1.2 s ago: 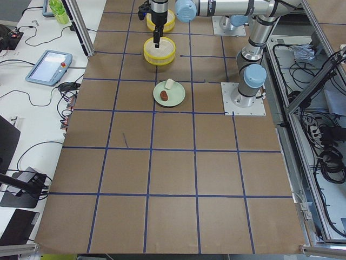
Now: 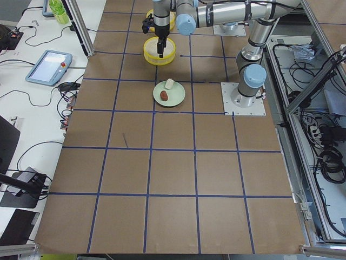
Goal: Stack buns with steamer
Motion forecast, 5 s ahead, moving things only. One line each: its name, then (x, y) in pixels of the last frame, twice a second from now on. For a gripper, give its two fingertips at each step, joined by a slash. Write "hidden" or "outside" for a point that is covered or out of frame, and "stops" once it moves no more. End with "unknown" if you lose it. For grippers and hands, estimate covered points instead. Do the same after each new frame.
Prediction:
white bun: (169, 84) (169, 84) (169, 84) (168, 80) (163, 63) (164, 43) (165, 45) (165, 47) hidden hidden hidden
yellow steamer basket: (161, 20) (161, 20) (161, 20) (160, 19) (158, 15) (155, 6) (154, 10) (152, 20) (154, 34) (156, 41) (157, 42)
right gripper: (161, 57)/(161, 53) (164, 67)/(164, 63) (166, 78)/(166, 73) (167, 81)/(167, 77) (163, 64)/(163, 60) (164, 45)/(164, 41) (160, 49)/(160, 45) (155, 61)/(155, 56) (158, 83)/(159, 78) (161, 94)/(161, 89) (160, 92)/(160, 87)
left gripper: outside outside outside (160, 11)/(160, 9) (159, 8)/(159, 6) outside outside (152, 10)/(152, 8) (155, 24)/(155, 22) (157, 32)/(157, 29) (158, 32)/(158, 29)

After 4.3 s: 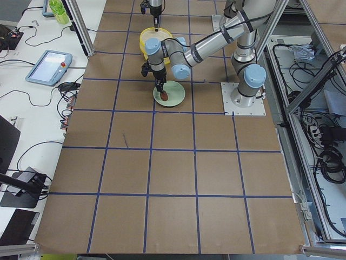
brown bun: (164, 96) (162, 93) (159, 90) (156, 78) (151, 59) (149, 48) (149, 42) (151, 38) (154, 36) (156, 36) (158, 37)
right gripper: (161, 95)/(162, 90) (160, 93)/(161, 88) (159, 90)/(159, 86) (156, 78)/(156, 75) (152, 59)/(152, 55) (150, 49)/(150, 46) (150, 42)/(150, 39) (152, 38)/(153, 35) (154, 37)/(155, 34) (154, 41)/(155, 37) (154, 45)/(155, 41)

